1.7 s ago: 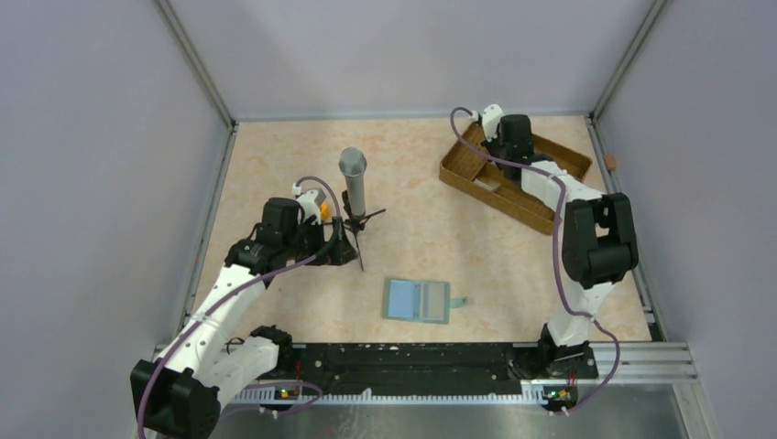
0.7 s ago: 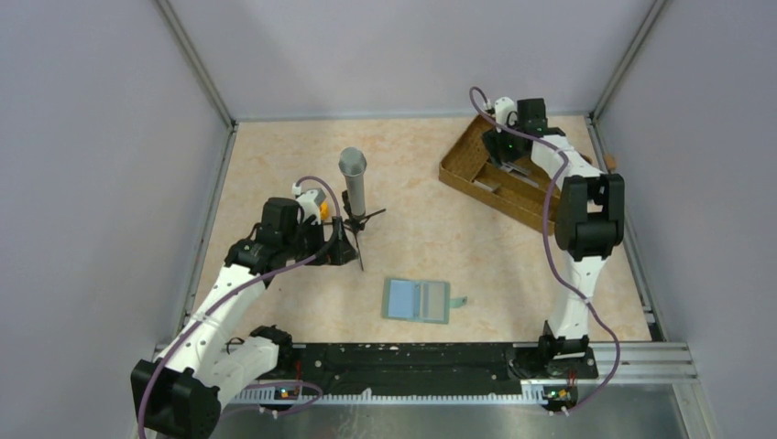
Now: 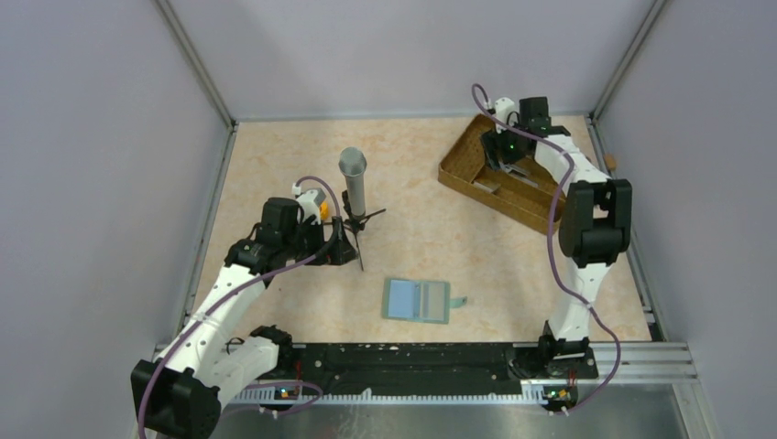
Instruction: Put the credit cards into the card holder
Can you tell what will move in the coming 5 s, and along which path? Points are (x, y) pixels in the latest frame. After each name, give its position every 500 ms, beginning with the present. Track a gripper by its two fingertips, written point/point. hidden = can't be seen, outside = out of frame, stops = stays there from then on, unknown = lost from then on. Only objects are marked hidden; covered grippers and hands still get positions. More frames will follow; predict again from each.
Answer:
robot's right gripper: (486, 165)/(506, 153) (488, 178)/(507, 167) (492, 174)/(505, 166) (494, 172)/(503, 167) (490, 172)/(509, 161) (491, 174)/(504, 166) (491, 171)/(501, 165) (491, 171)/(499, 165) (490, 172)/(498, 167) (490, 171)/(496, 167) (493, 161)/(502, 157)

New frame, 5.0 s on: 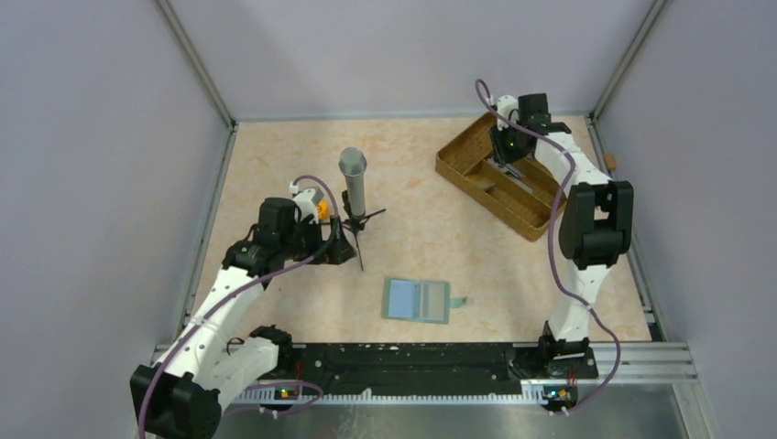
silver credit card: (507, 167) hidden hidden hidden hidden hidden (494, 171) (494, 171) (494, 171) (487, 185) (460, 238)
robot's left gripper: (325, 252)/(354, 252) (324, 251)/(353, 251) (323, 251)/(353, 251) (323, 251)/(352, 251) (322, 251)/(351, 250) (322, 250)/(351, 250) (322, 250)/(351, 250) (322, 250)/(351, 250) (322, 250)/(351, 249) (325, 248)/(353, 250) (345, 272)/(367, 270)
robot's right gripper: (493, 161)/(501, 157) (500, 190)/(520, 185) (494, 191)/(508, 189) (468, 187)/(492, 184) (497, 173)/(511, 173) (496, 183)/(508, 182) (502, 185)/(508, 184) (505, 188)/(510, 187) (508, 188)/(508, 188) (516, 173)/(516, 173) (463, 251)/(464, 251)

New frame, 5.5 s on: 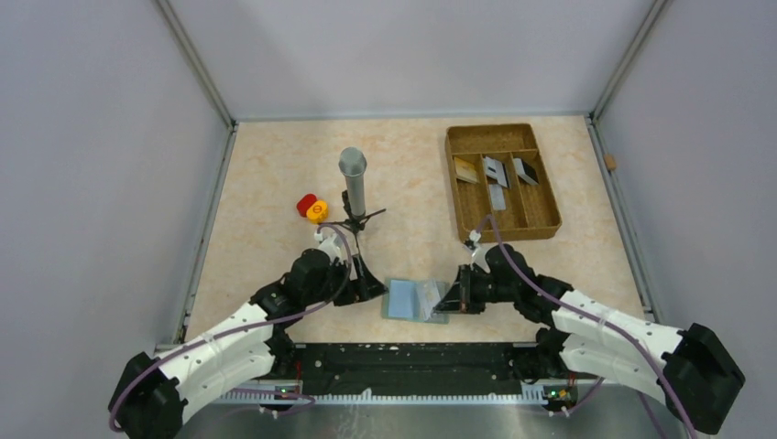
silver credit card: (427, 300) (424, 301) (424, 303) (423, 302) (421, 301) (418, 300) (411, 300) (407, 299) (399, 297) stops
robot's right gripper: (435, 308)/(435, 308) (429, 311)/(429, 311) (428, 313)/(428, 313) (427, 315)/(427, 315) (425, 314)/(425, 314) (422, 309)/(422, 309) (414, 310)/(414, 310) (412, 308)/(412, 308) (404, 307)/(405, 308) (407, 297)/(419, 300) (400, 303)/(411, 303)

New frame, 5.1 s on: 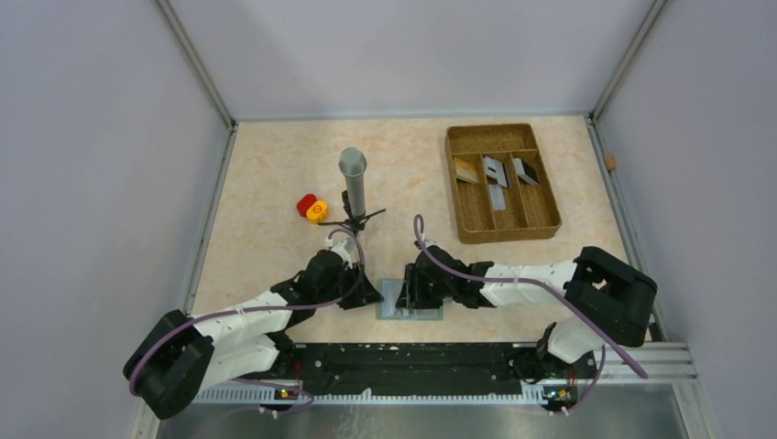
silver printed credit card: (494, 170) (494, 170) (494, 170) hidden hidden hidden hidden hidden (454, 206) (418, 235) (396, 254)
robot's left gripper: (376, 299)/(382, 298) (376, 302)/(381, 301) (354, 288)/(381, 283) (326, 245)/(357, 244) (319, 246)/(351, 247) (318, 246)/(350, 248) (317, 246)/(349, 247) (322, 246)/(352, 247) (355, 252)/(373, 250) (386, 258)/(395, 260) (395, 258)/(396, 258)
robot's right gripper: (397, 305)/(408, 305) (392, 302)/(402, 301) (424, 245)/(446, 242) (493, 199)/(506, 198) (499, 182)/(509, 180) (498, 183)/(508, 180) (504, 182)/(504, 181) (516, 171)/(517, 171) (471, 209)/(471, 209) (412, 273)/(412, 273) (406, 268)/(406, 268)

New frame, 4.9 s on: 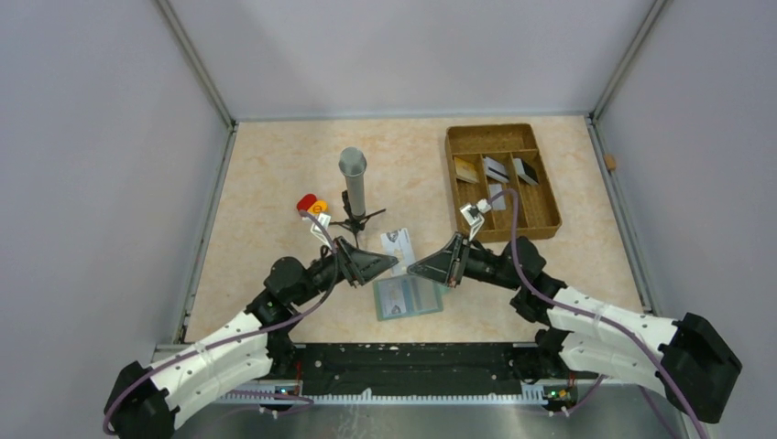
silver printed credit card: (397, 250) (393, 273) (391, 292) (394, 295) (396, 297) (398, 297) (400, 297) (402, 297) stops
robot's left gripper: (393, 257)/(396, 258) (392, 265)/(392, 265) (390, 299)/(390, 299) (395, 300)/(395, 300) (398, 300)/(398, 300) (398, 300)/(398, 300) (401, 300)/(401, 300) stops
robot's right gripper: (408, 267)/(408, 267) (412, 270)/(424, 269) (449, 295)/(465, 294) (453, 289)/(462, 288) (445, 284)/(457, 283) (446, 282)/(452, 281) stops

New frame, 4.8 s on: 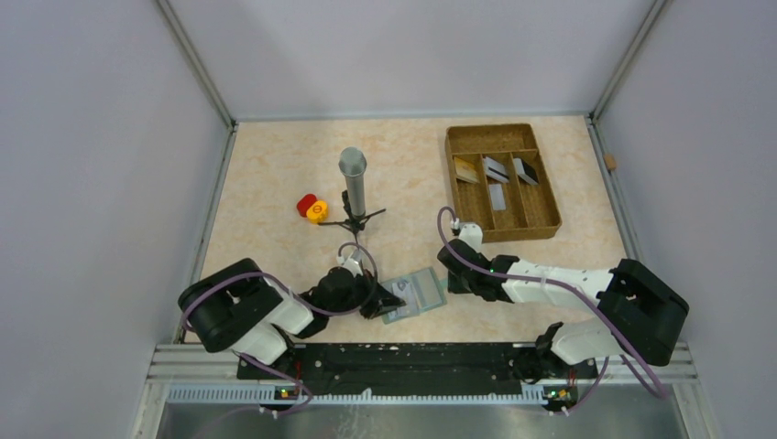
silver printed credit card: (404, 297) (408, 296) (411, 295) (413, 294) (416, 291) (418, 290) (420, 291) (420, 290) (422, 291) (429, 291) (430, 292)
robot's left gripper: (404, 302)/(404, 302) (409, 299)/(409, 299) (411, 296)/(411, 296) (412, 294)/(412, 294) (415, 293)/(416, 292) (407, 293)/(421, 287) (400, 292)/(420, 288) (398, 295)/(418, 291) (409, 293)/(428, 289) (420, 291)/(439, 289) (407, 285)/(430, 283)

